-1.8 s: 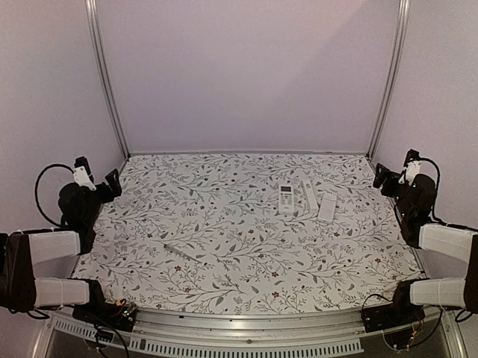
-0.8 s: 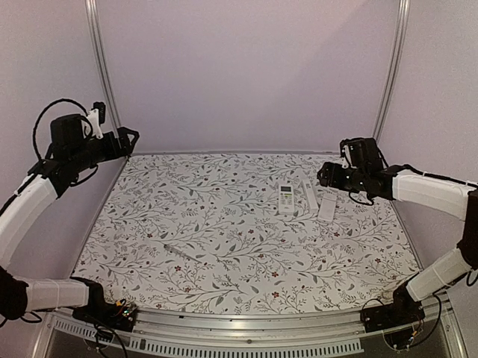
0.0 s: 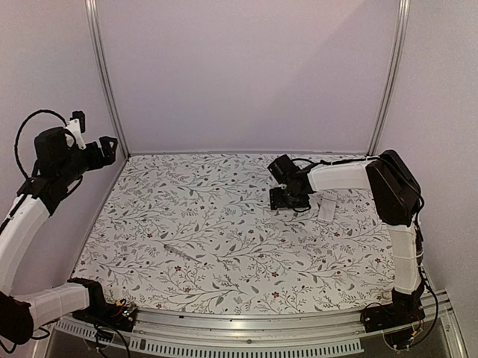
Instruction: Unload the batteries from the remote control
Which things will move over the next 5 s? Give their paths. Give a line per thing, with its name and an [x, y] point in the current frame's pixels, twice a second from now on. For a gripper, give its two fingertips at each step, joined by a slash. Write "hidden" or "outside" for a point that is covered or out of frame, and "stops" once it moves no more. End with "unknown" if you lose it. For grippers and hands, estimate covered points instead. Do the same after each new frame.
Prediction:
white remote control with display: [286, 198] hidden [288, 201] [280, 194] [254, 196] [243, 200] [240, 202] [237, 204] [232, 208] stops
robot's left gripper: [91, 147]/[116, 141] [92, 148]/[117, 142] [92, 148]/[118, 143] [147, 164]/[164, 158] [213, 189]/[225, 176] [223, 190]/[229, 180] [224, 191]/[227, 187] [220, 193]/[221, 191] [215, 199]/[217, 197] [213, 196]/[214, 194] [212, 197]/[213, 194]
robot's right gripper: [276, 203]/[298, 201] [279, 205]/[296, 204] [282, 206]/[297, 206] [279, 204]/[292, 202] [256, 213]/[266, 203] [246, 215]/[257, 201] [244, 219]/[254, 204] [242, 221]/[260, 197] [236, 226]/[252, 205] [238, 225]/[251, 209] [240, 223]/[251, 209]

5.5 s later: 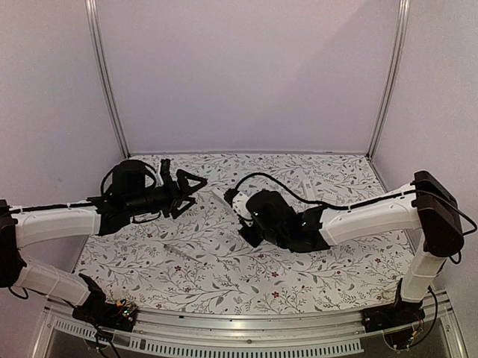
white remote control with display: [231, 207] [249, 195] [250, 206] [246, 202] [235, 189] [229, 181] stops
small white battery cover: hidden [268, 204] [270, 213] [266, 208] [256, 193] [250, 183] [252, 184] stops
robot's left gripper: [194, 200]/[205, 181] [200, 170]/[211, 179] [228, 196]/[230, 205] [233, 203]/[233, 204] [213, 186]/[213, 186] stops
robot's right gripper: [243, 216]/[246, 213] [260, 207]/[261, 206] [261, 219]/[261, 218] [262, 218]/[261, 215] [274, 190]/[280, 186] [249, 180]/[258, 176] [246, 187]/[254, 184] [246, 186]/[251, 185] [248, 188]/[250, 187] [253, 185]/[258, 184] [255, 184]/[258, 183]

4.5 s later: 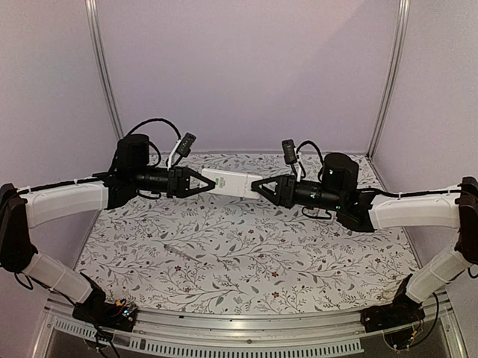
white remote control with display: [232, 183] [232, 183] [232, 186] [230, 186] [230, 186] [230, 186] [227, 184] [221, 175] [219, 174] [221, 178] [228, 189]
small white battery cover: [253, 186] [253, 186] [253, 189] [251, 189] [250, 190] [250, 190] [268, 190] [279, 214] [278, 239] [276, 251] [276, 251]
robot's left gripper: [214, 185]/[214, 185] [214, 185]/[214, 185] [214, 186]/[214, 187] [214, 187]/[214, 187] [214, 188]/[214, 188] [214, 188]/[214, 188] [212, 186]/[212, 186] [204, 176]/[205, 177] [205, 176]/[206, 176] [207, 180]/[208, 180] [216, 188]/[217, 189]
robot's right gripper: [253, 184]/[258, 183] [255, 184]/[258, 183] [256, 186]/[258, 185] [256, 187]/[259, 186] [254, 189]/[256, 188] [250, 189]/[251, 189] [264, 187]/[265, 187] [282, 212]/[283, 212] [274, 238]/[276, 238] [275, 242]/[280, 242] [286, 219]/[299, 221]

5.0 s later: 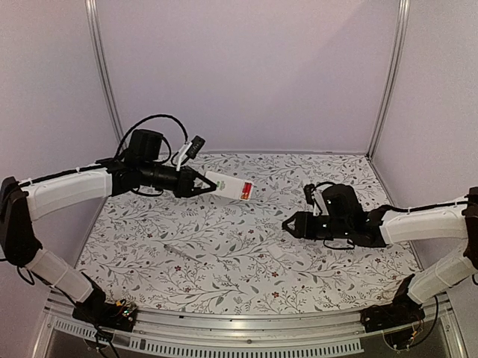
white remote control with display: [228, 186] [234, 229] [233, 251] [233, 256] stops
thin clear-handled screwdriver: [181, 253] [181, 253] [181, 253] [181, 253] [181, 253] [181, 253] [183, 252] [184, 254] [181, 256] [204, 229] [227, 219]
robot's left gripper: [214, 187]/[215, 187] [223, 232]/[223, 232] [222, 249]/[224, 249] [219, 232]/[230, 235] [180, 231]/[197, 226] [169, 250]/[188, 241] [176, 244]/[193, 238] [182, 244]/[193, 244] [183, 246]/[186, 246] [204, 217]/[207, 218] [237, 209]/[239, 211]
robot's right gripper: [284, 224]/[297, 225] [304, 213]/[317, 214] [302, 217]/[315, 218] [301, 218]/[315, 219] [302, 215]/[316, 216] [303, 212]/[318, 211] [303, 213]/[318, 212] [304, 213]/[320, 212] [304, 214]/[319, 213] [302, 199]/[314, 200] [271, 195]/[278, 199]

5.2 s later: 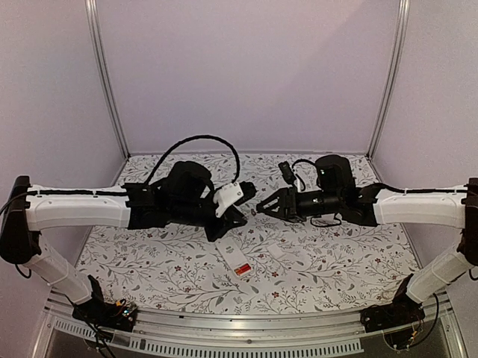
thin clear-handled screwdriver: [238, 222] [243, 220] [244, 224] [253, 232] [264, 238] [264, 245] [262, 248] [263, 253] stops
robot's left gripper: [244, 220]/[245, 222] [246, 224]/[247, 226] [245, 227]/[246, 229] [227, 213]/[241, 241] [220, 230]/[234, 252] [223, 240]/[237, 262] [225, 242]/[239, 264] [225, 241]/[240, 263] [227, 242]/[242, 265] [229, 245]/[242, 266] [232, 245]/[245, 266]
robot's right gripper: [257, 208]/[265, 212] [246, 218]/[252, 221] [246, 224]/[248, 225] [266, 214]/[268, 214] [274, 236]/[276, 236] [273, 239]/[275, 239] [272, 242]/[274, 242] [272, 246]/[274, 245] [272, 248]/[274, 247] [271, 248]/[273, 248] [263, 251]/[265, 252]

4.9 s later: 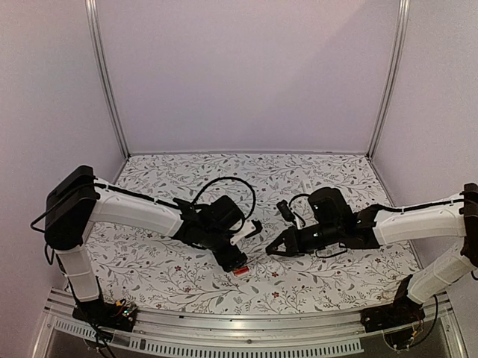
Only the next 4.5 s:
thin clear-handled screwdriver: [261, 255] [261, 255] [266, 232] [265, 219] [263, 219] [262, 224] [265, 227] [265, 228] [265, 228] [266, 243]
robot's left gripper: [232, 245]/[244, 266] [228, 241]/[243, 263] [218, 209]/[236, 225] [238, 222]/[238, 228] [238, 228]/[238, 228] [239, 236]/[239, 236] [244, 234]/[244, 234] [245, 235]/[245, 235] [246, 234]/[246, 236] [223, 221]/[240, 236]
robot's right gripper: [267, 251]/[269, 251] [268, 249]/[270, 249] [279, 229]/[280, 229] [281, 212]/[281, 211] [281, 212]/[281, 211] [274, 221]/[273, 219] [267, 227]/[267, 225] [265, 229]/[265, 227] [265, 228]/[265, 228] [274, 239]/[276, 239]

